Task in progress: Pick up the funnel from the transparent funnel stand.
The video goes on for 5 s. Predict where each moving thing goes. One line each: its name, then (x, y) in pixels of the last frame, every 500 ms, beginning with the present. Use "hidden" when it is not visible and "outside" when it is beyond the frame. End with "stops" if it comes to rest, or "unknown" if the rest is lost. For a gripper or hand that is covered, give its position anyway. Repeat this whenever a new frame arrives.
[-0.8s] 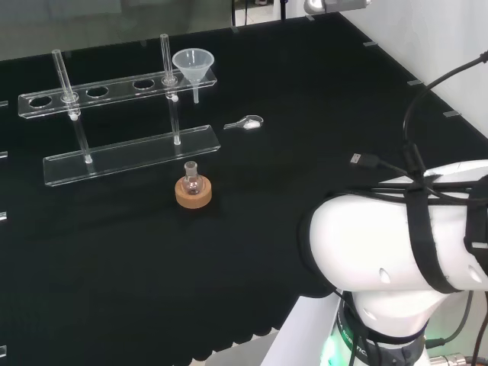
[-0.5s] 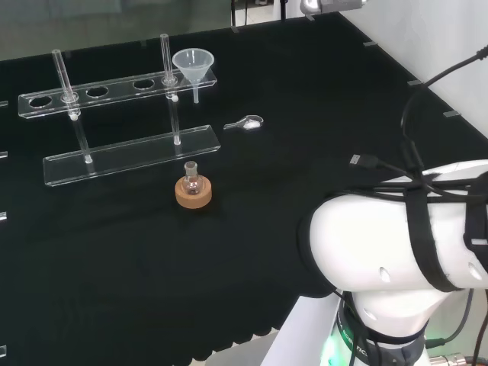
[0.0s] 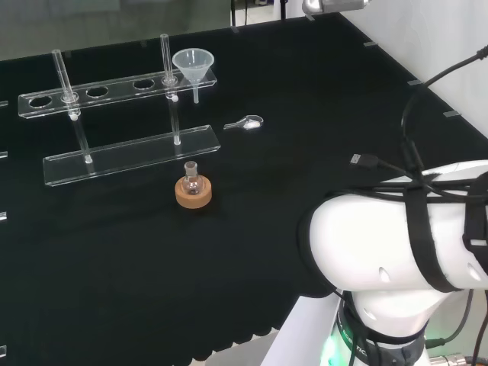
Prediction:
robot's hand: outside outside outside outside (198, 1) (191, 18) (187, 41) (186, 51) (184, 54) (185, 61) (191, 61)

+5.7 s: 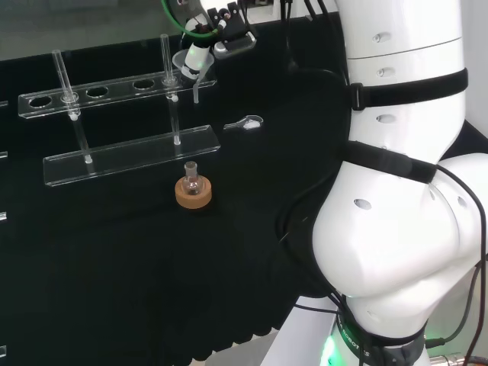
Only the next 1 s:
translucent plastic funnel: (194, 68) (196, 60) (194, 44)
robot's hand: (186, 65) (191, 64) (189, 42)

